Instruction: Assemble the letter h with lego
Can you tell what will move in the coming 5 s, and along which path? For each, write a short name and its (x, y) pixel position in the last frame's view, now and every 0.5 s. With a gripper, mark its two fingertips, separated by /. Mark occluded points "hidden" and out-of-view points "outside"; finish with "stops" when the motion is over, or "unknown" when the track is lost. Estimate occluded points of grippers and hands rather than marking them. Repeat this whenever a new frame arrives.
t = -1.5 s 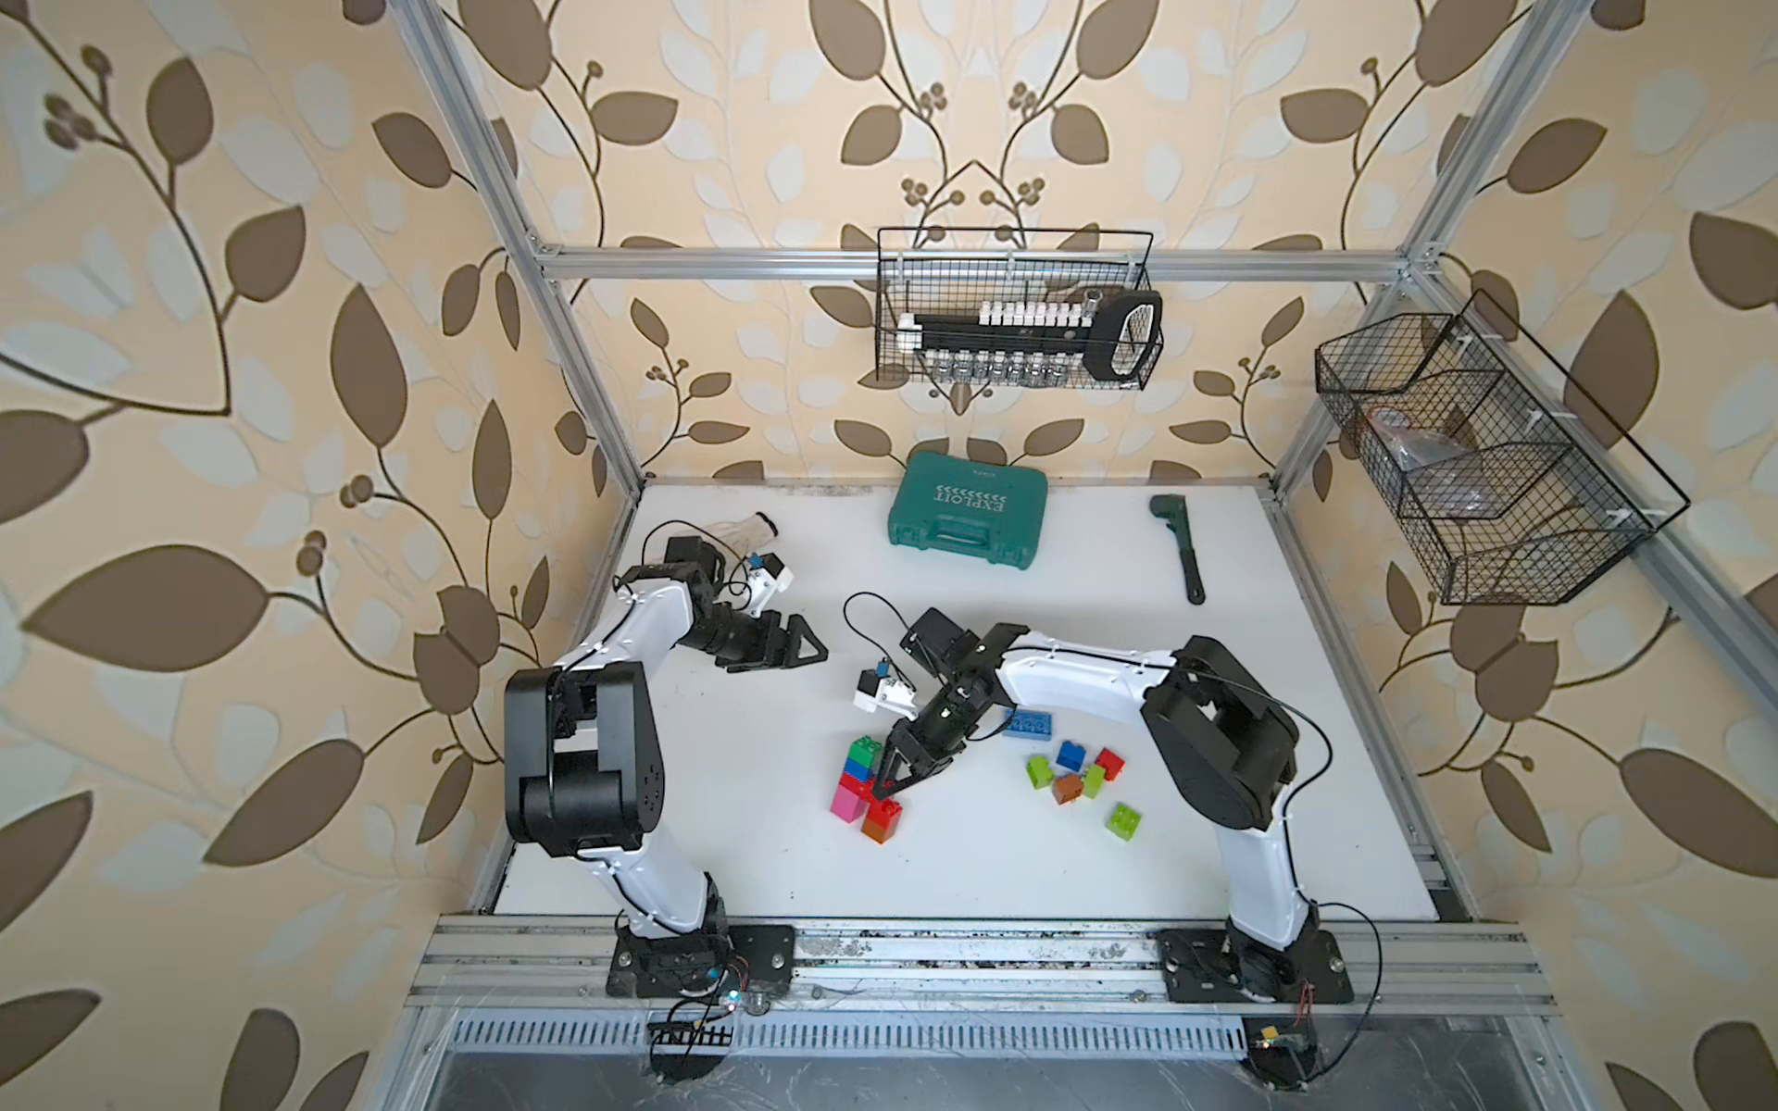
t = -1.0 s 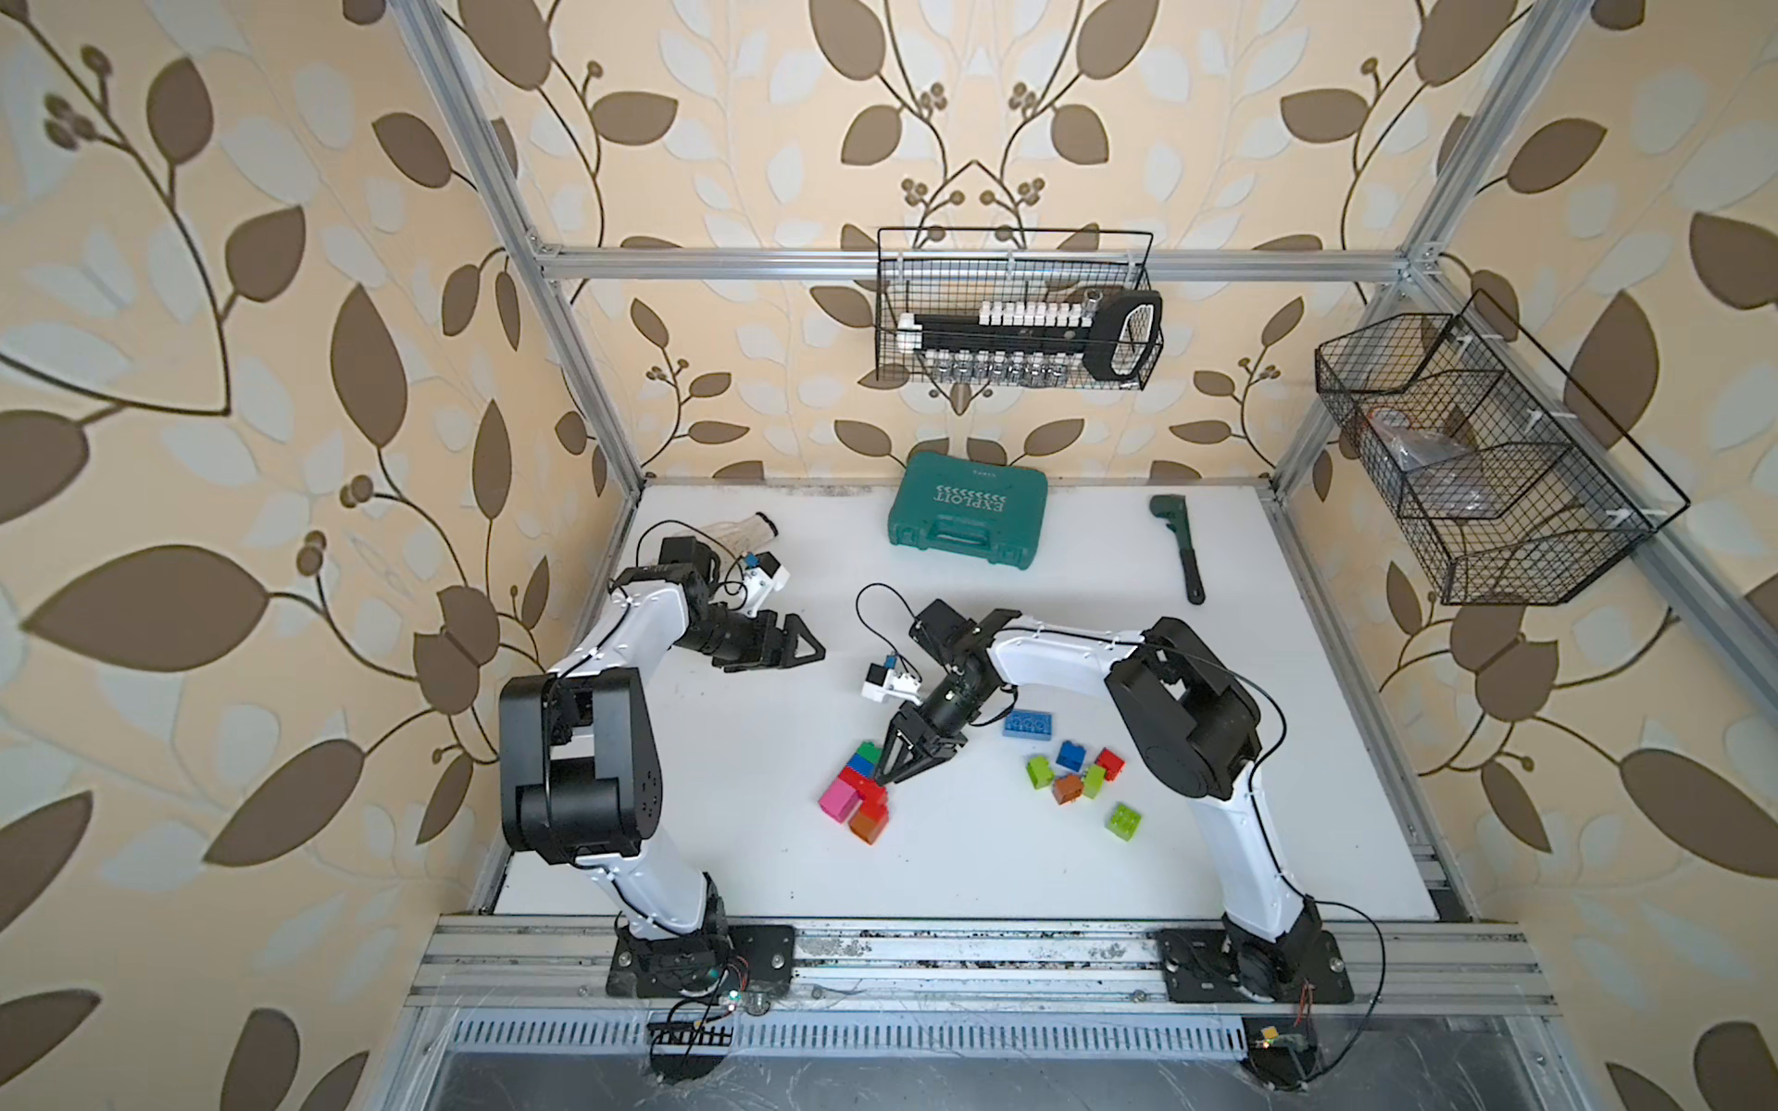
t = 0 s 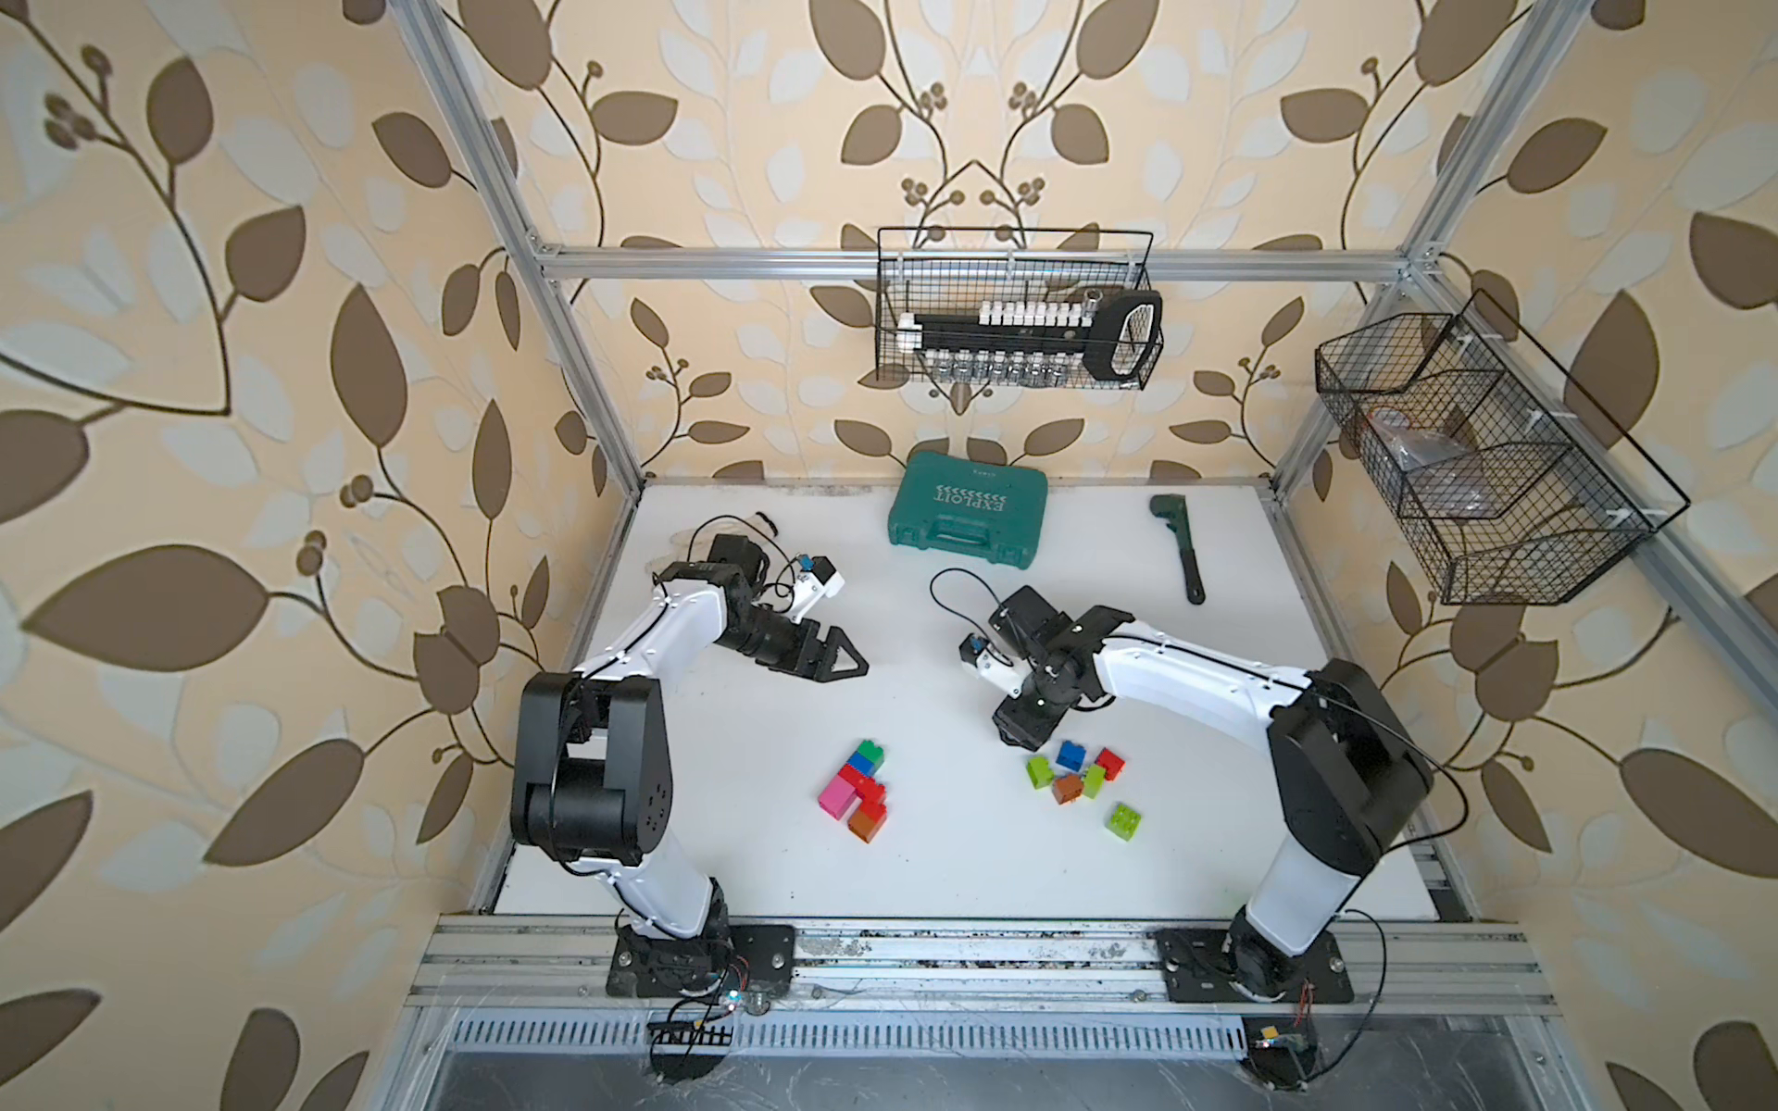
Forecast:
long light blue lego brick: hidden hidden hidden (940, 642) (936, 628) (943, 655) (959, 722) stops
small dark blue lego brick: (1070, 755) (1070, 755) (1070, 755) (1070, 755) (1070, 755) (1070, 755) (1070, 755) (1070, 755) (1070, 755) hidden (975, 711)
robot's left gripper: (830, 663)/(866, 670) (829, 675)/(865, 683) (858, 653)/(889, 664) (929, 639)/(947, 653) (940, 648)/(946, 651) (937, 657)/(943, 660) (939, 726)/(948, 747) (935, 726)/(944, 769) (900, 679)/(925, 716) (892, 677)/(924, 707) (918, 641)/(955, 651)
robot's right gripper: (1006, 737)/(1029, 707) (1011, 731)/(1021, 716) (978, 678)/(989, 669) (941, 634)/(946, 635) (938, 619)/(942, 621) (951, 627)/(963, 628) (1072, 681)/(1106, 690) (1077, 741)/(1113, 745) (1053, 739)/(1090, 747) (1055, 748)/(1074, 752) (982, 709)/(997, 697)

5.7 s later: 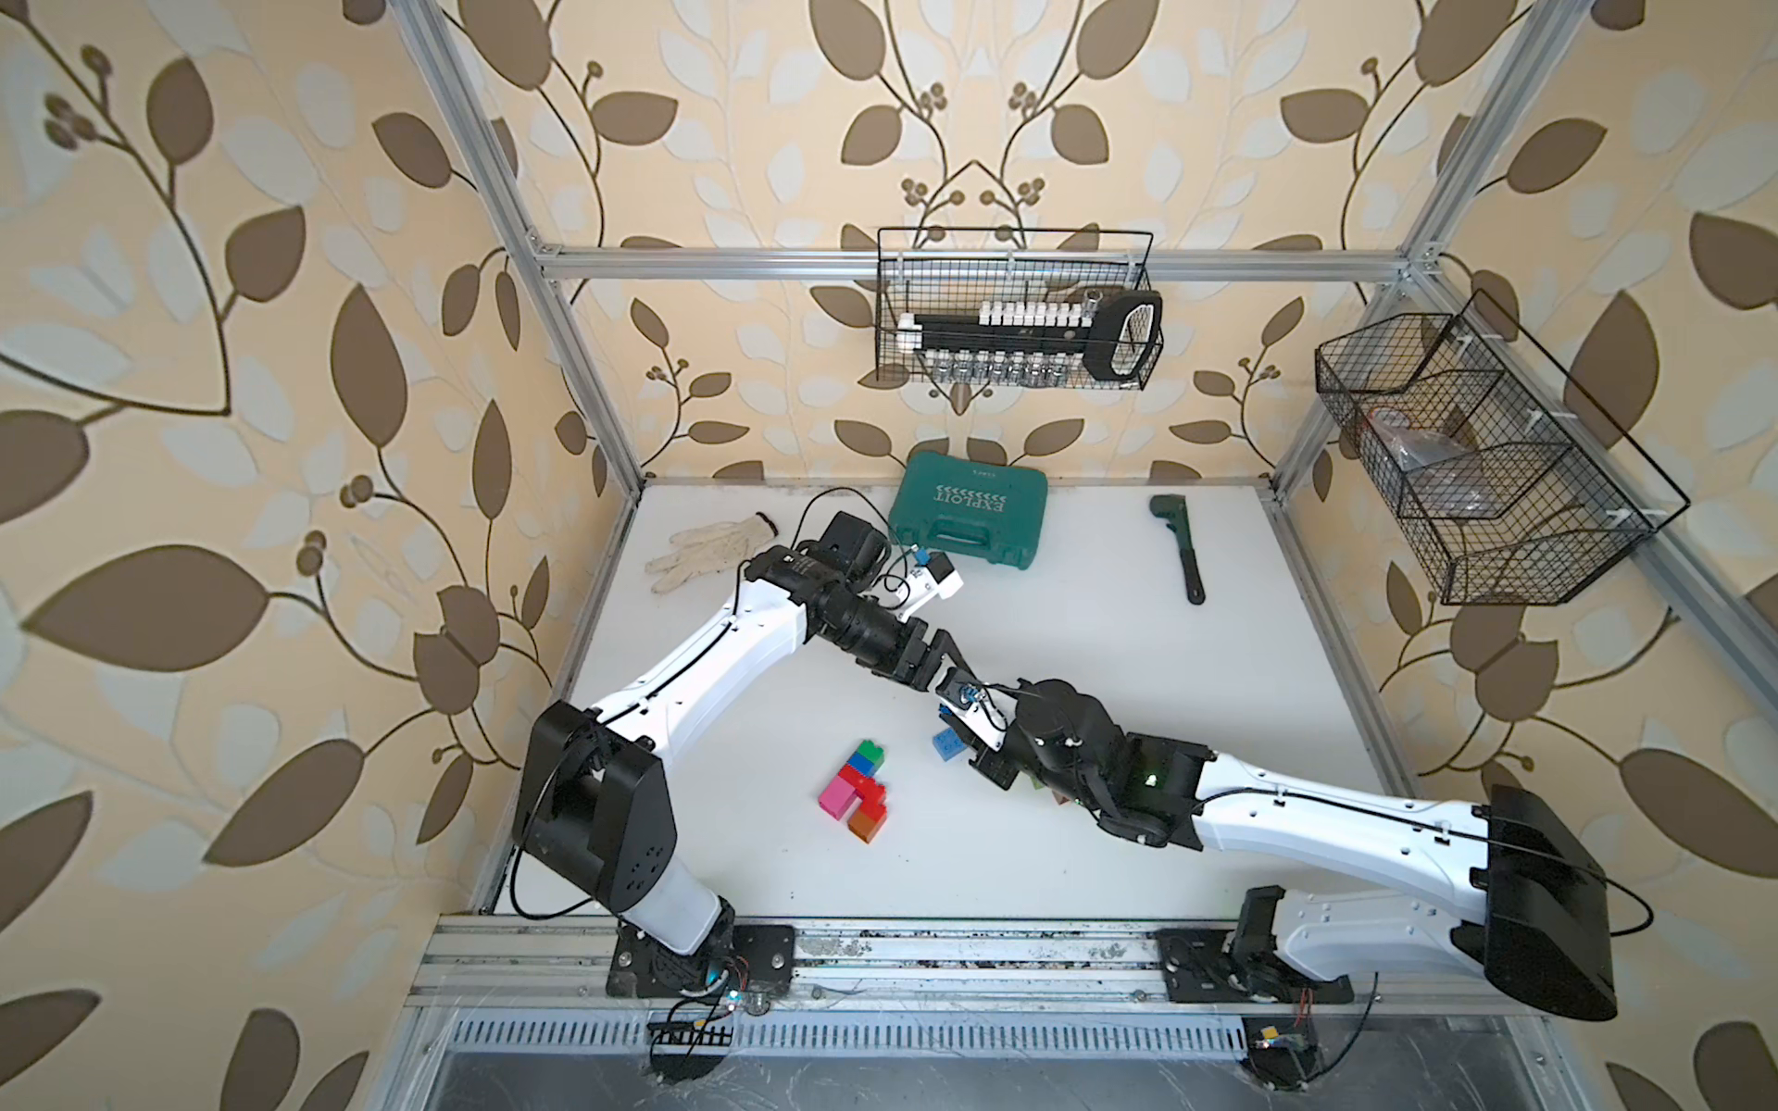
robot's left gripper: (941, 676)/(975, 686) (944, 689)/(972, 699) (957, 698)/(970, 704) (947, 715)/(962, 727) (945, 737)/(957, 754) (942, 727)/(954, 745) (943, 726)/(955, 744) (940, 723)/(953, 738) (940, 724)/(953, 740) (928, 721)/(953, 746) (900, 671)/(937, 695)
robot's right gripper: (946, 714)/(958, 694) (950, 697)/(963, 678) (946, 705)/(965, 674) (1017, 708)/(1059, 679) (1065, 691)/(1127, 689) (1070, 701)/(1133, 702) (1072, 703)/(1135, 705) (1071, 707)/(1135, 708) (1089, 696)/(1153, 706) (1057, 752)/(1102, 759) (1027, 763)/(1062, 762)

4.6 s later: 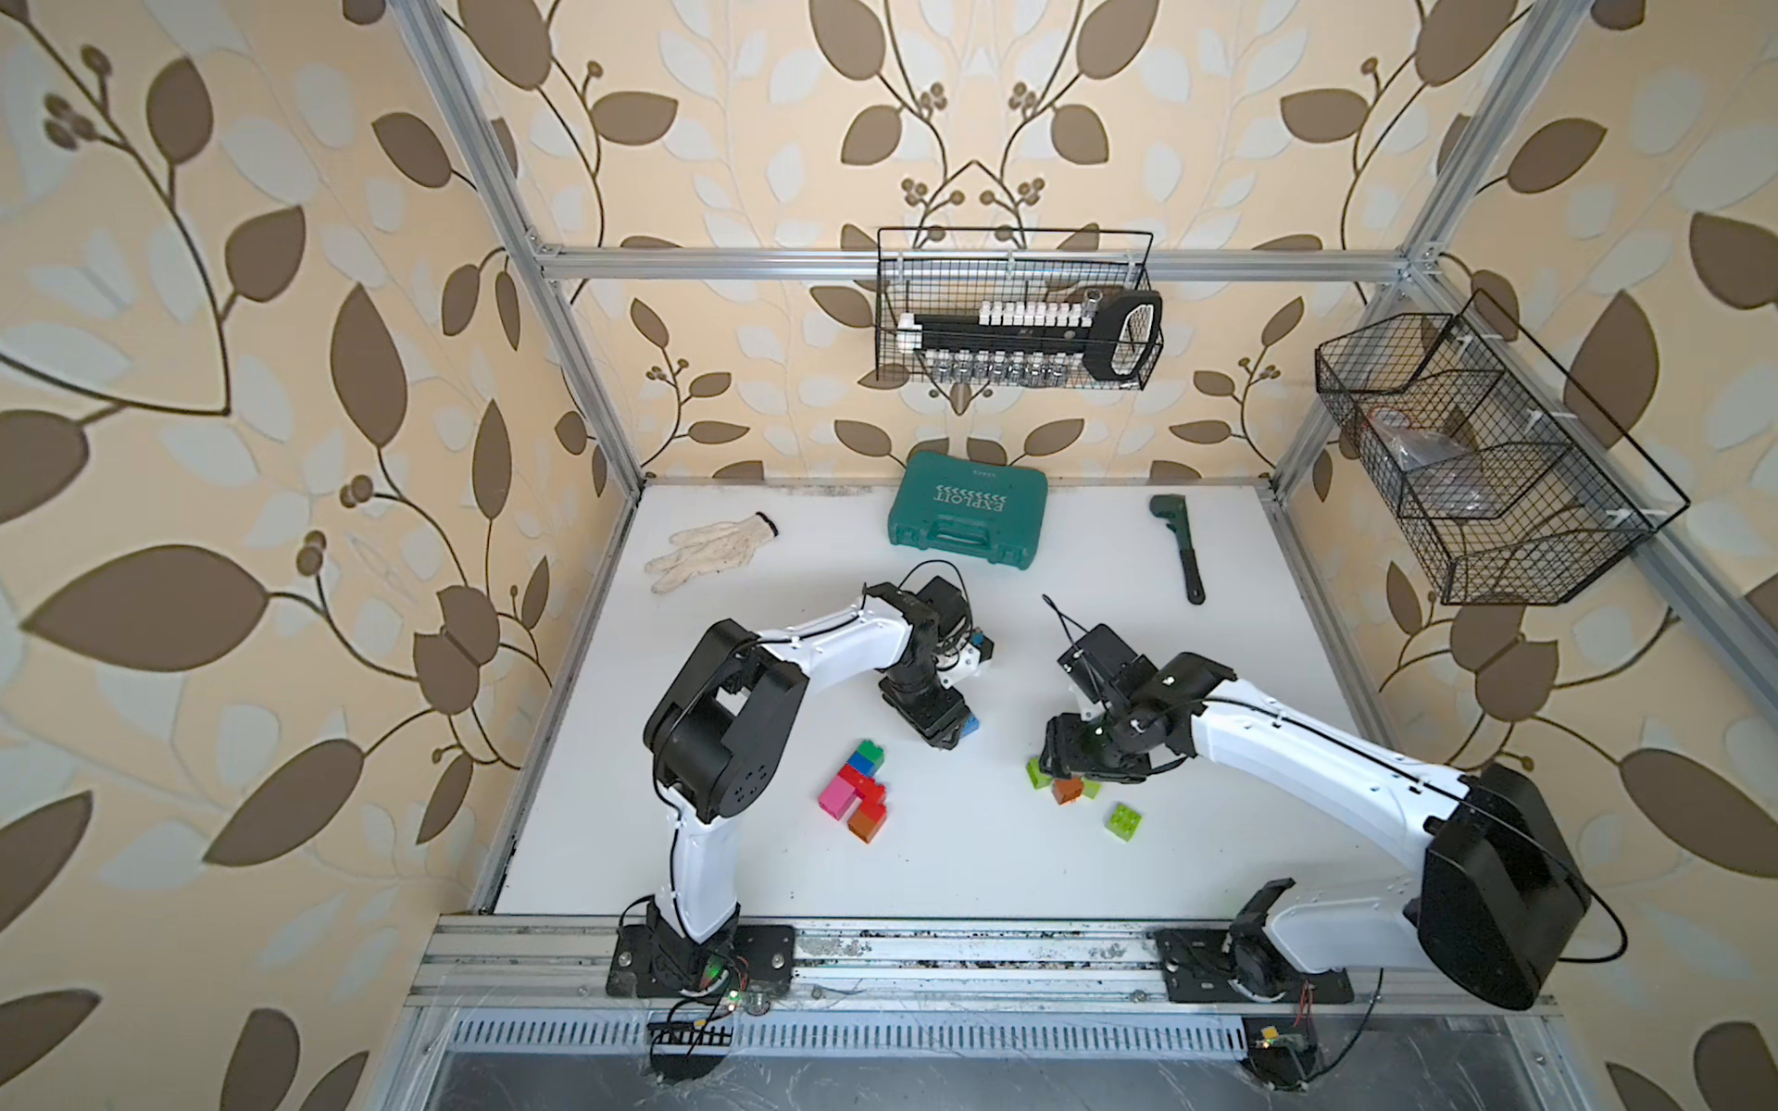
lime green lego brick: (1039, 769) (1038, 769) (1024, 766) (966, 725) (959, 761) (960, 777) (961, 784) (959, 778) hidden hidden hidden
robot's left gripper: (922, 716)/(951, 744) (887, 662)/(926, 682) (882, 658)/(920, 672) (910, 663)/(941, 664) (927, 690)/(940, 713) (958, 752)/(944, 800) (962, 780)/(954, 803) (958, 763)/(957, 782) (928, 712)/(941, 728) (935, 706)/(951, 721) (941, 717)/(957, 734)
robot's right gripper: (1046, 767)/(1091, 770) (1024, 767)/(1055, 764) (1019, 764)/(1031, 762) (967, 736)/(973, 724) (963, 768)/(964, 751) (960, 791)/(956, 776) (959, 789)/(956, 775) (979, 819)/(970, 762) (1009, 745)/(1038, 699) stops

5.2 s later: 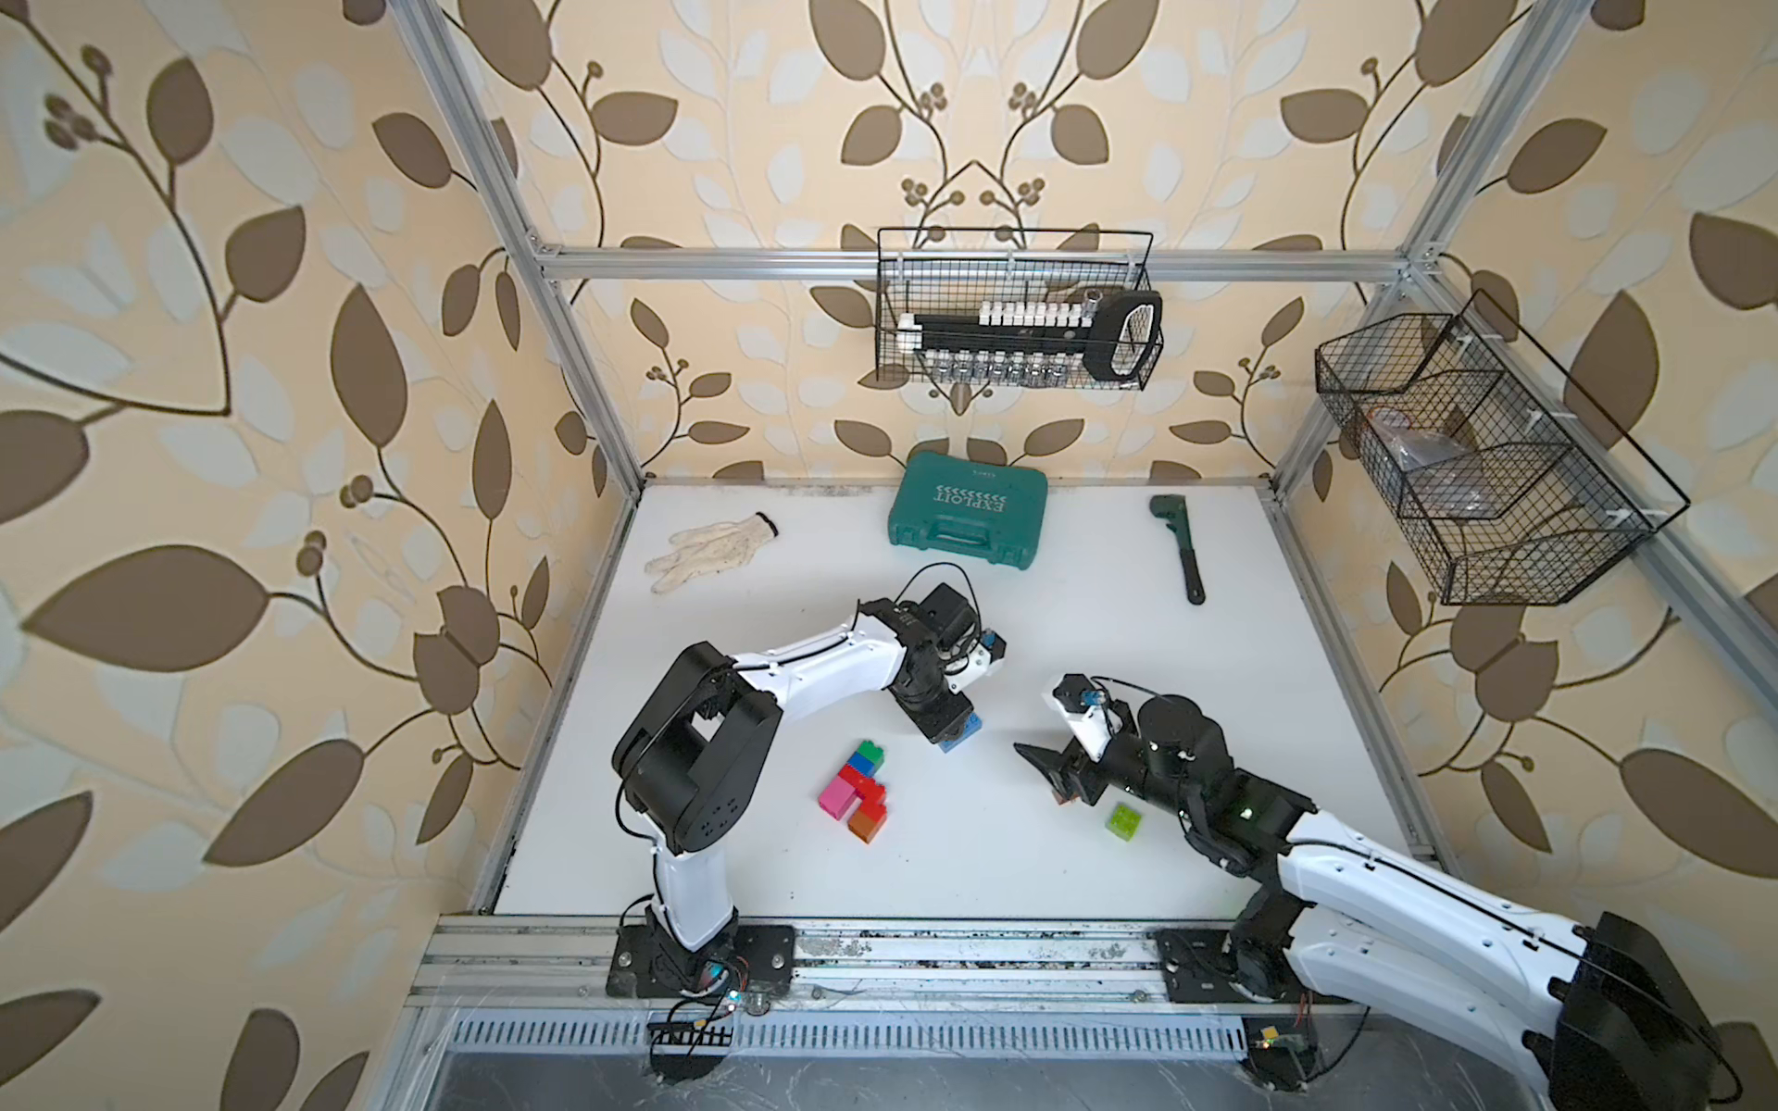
robot's left gripper: (941, 718)/(957, 735) (941, 733)/(956, 754) (938, 733)/(951, 753) (933, 720)/(955, 755) (908, 673)/(947, 713) (789, 628)/(839, 634) (763, 640)/(815, 641) stops
robot's right gripper: (1019, 745)/(1051, 701) (1020, 726)/(1054, 689) (1024, 718)/(1058, 687) (1018, 709)/(1071, 680) (984, 711)/(1026, 697) (932, 740)/(973, 719) (937, 731)/(963, 718) (944, 732)/(959, 725) (940, 730)/(955, 724) (951, 728)/(966, 722) (966, 728)/(982, 725)

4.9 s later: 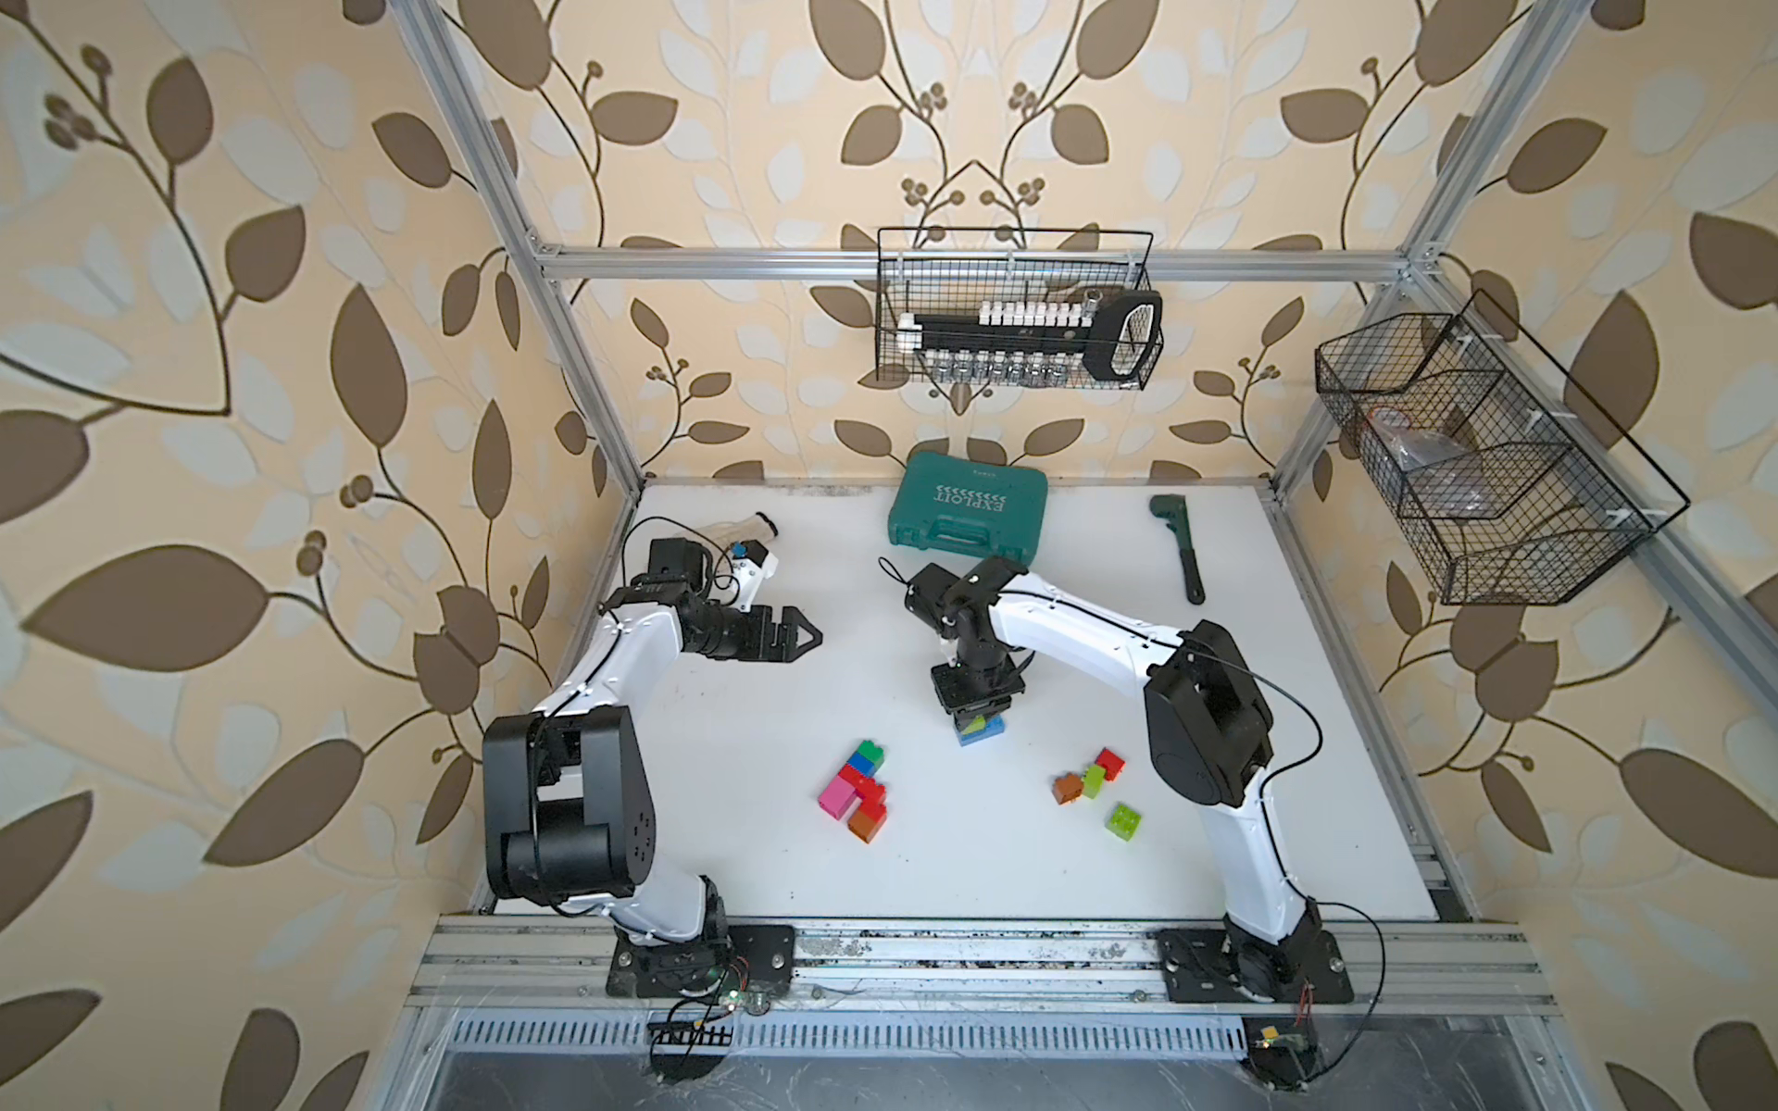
lime green lego brick: (972, 719) (972, 719) (972, 708) (972, 708) (972, 708) (972, 708) (972, 708) (972, 708) hidden (964, 683) (964, 683)
small red lego brick: (1108, 761) (1108, 761) (1108, 761) (1108, 761) (1108, 761) (1100, 754) (1048, 744) (1008, 783) (1008, 817) (1011, 845) (1011, 847)
robot's left gripper: (769, 639)/(818, 638) (768, 638)/(818, 638) (760, 629)/(812, 637) (831, 636)/(875, 662) (852, 653)/(895, 684) (851, 656)/(894, 686) (889, 649)/(914, 696) (889, 666)/(913, 716) (859, 649)/(890, 692) stops
robot's right gripper: (966, 728)/(982, 723) (965, 724)/(981, 721) (955, 698)/(995, 690) (1090, 729)/(1131, 736) (1099, 742)/(1135, 768) (1097, 754)/(1113, 766) (1017, 713)/(1034, 715) (1008, 818)/(1025, 812) (974, 789)/(1003, 780) (1005, 786)/(1037, 776) (993, 839)/(1040, 818)

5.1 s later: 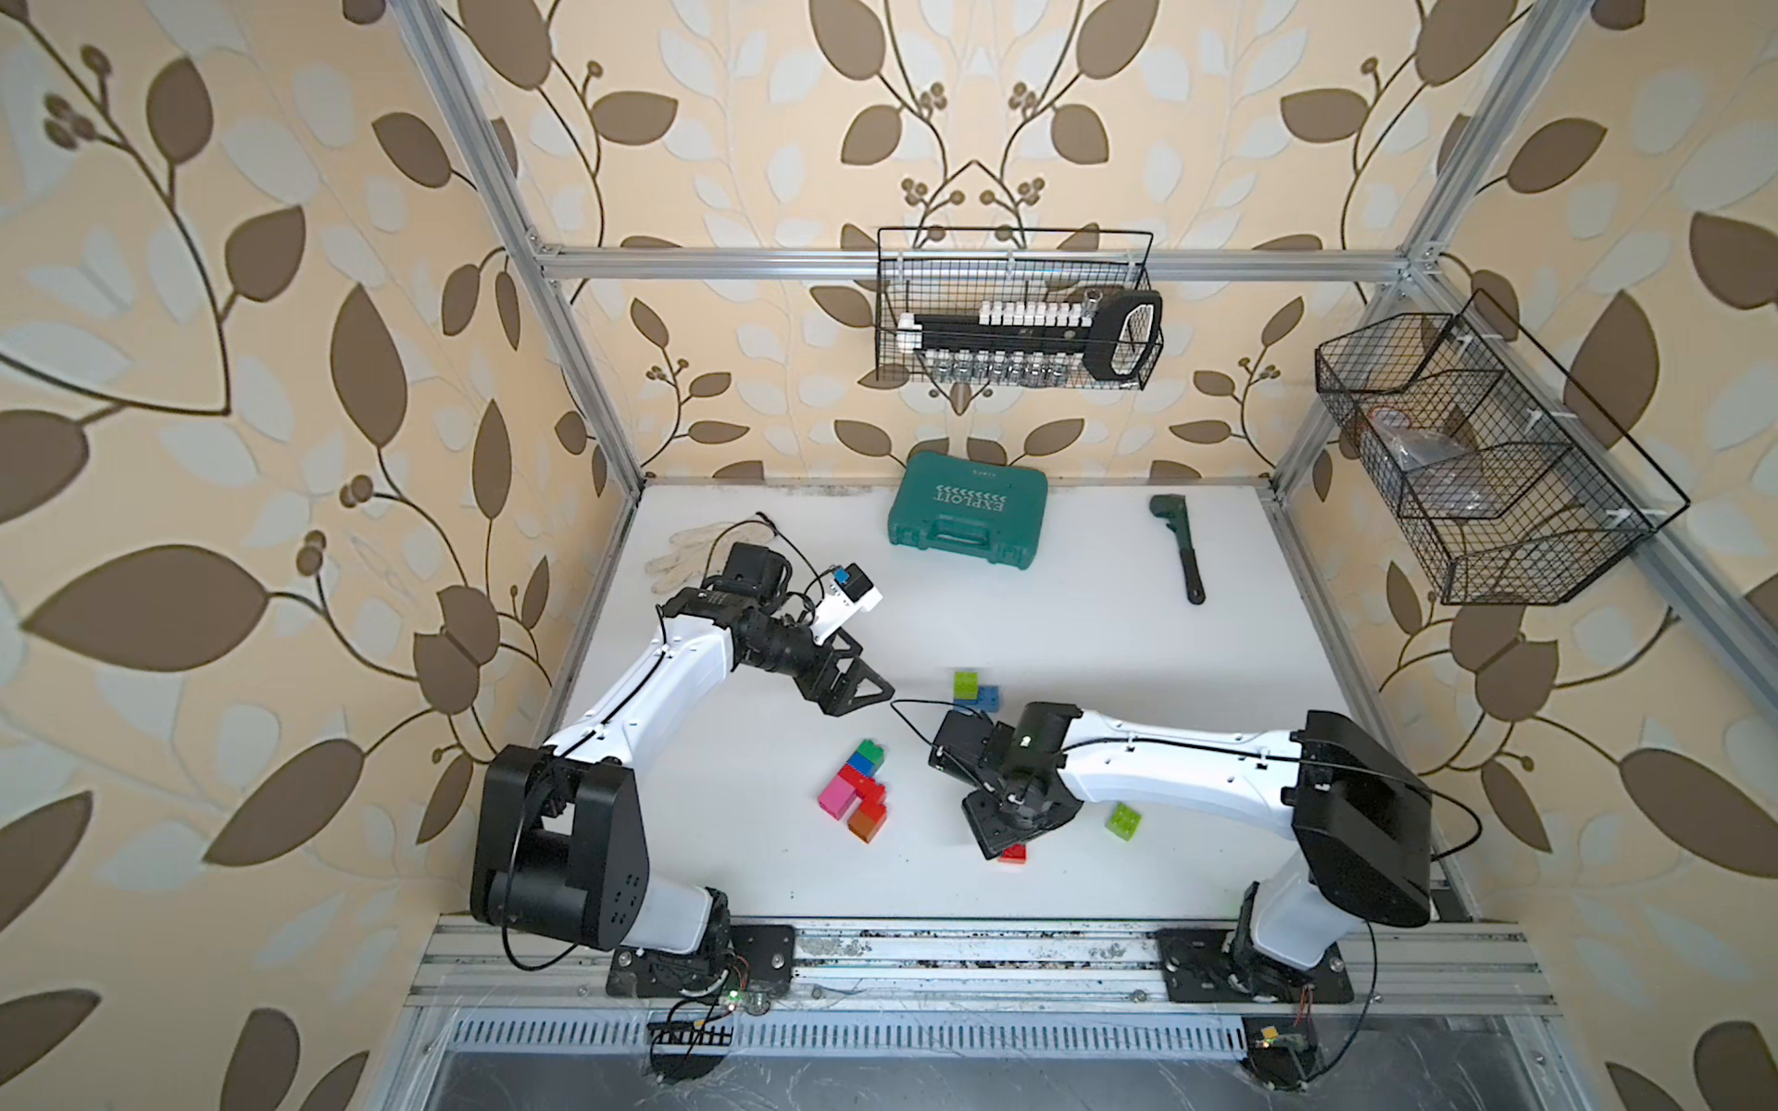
small red lego brick: (1011, 847) hidden hidden (985, 722) (973, 713) (973, 703) (961, 703) (954, 699) (950, 697) hidden hidden
robot's left gripper: (859, 652)/(890, 692) (855, 651)/(887, 690) (855, 653)/(889, 684) (893, 626)/(926, 627) (950, 668)/(967, 661) (966, 697)/(967, 699) (973, 705)/(975, 706) (972, 706)/(978, 707) (964, 747)/(973, 763) (964, 786)/(967, 809) (965, 774)/(969, 820)
robot's right gripper: (988, 839)/(1035, 818) (996, 860)/(1027, 854) (998, 835)/(1017, 831) (977, 729)/(993, 715) (958, 722)/(971, 700) (959, 711)/(970, 688) (948, 704)/(960, 681) (957, 729)/(979, 684) (1068, 707)/(1129, 697) (1135, 780)/(1185, 813) (1109, 810)/(1149, 838)

